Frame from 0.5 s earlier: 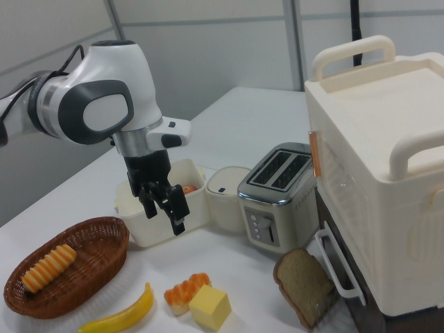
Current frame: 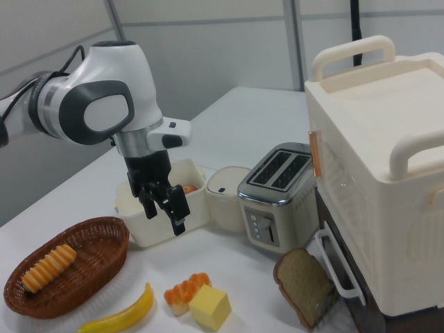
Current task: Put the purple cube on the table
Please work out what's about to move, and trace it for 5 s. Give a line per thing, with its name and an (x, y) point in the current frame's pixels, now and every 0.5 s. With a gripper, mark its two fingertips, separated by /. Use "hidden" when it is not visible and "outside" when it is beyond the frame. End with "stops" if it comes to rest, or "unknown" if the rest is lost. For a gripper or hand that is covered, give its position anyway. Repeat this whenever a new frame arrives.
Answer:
purple cube: hidden hidden hidden hidden hidden hidden hidden (240, 332) (233, 323) (221, 310) (211, 299)
yellow cube: (210, 307) (210, 307) (210, 307) (210, 307) (210, 307) hidden hidden (210, 307) (215, 302) (222, 293) (228, 285)
gripper: (180, 232)/(154, 218) (180, 233)/(154, 218) (200, 250)/(172, 233) (267, 314)/(229, 290) outside outside outside outside (227, 332)/(207, 320) (204, 332)/(184, 321) (219, 297)/(202, 288)

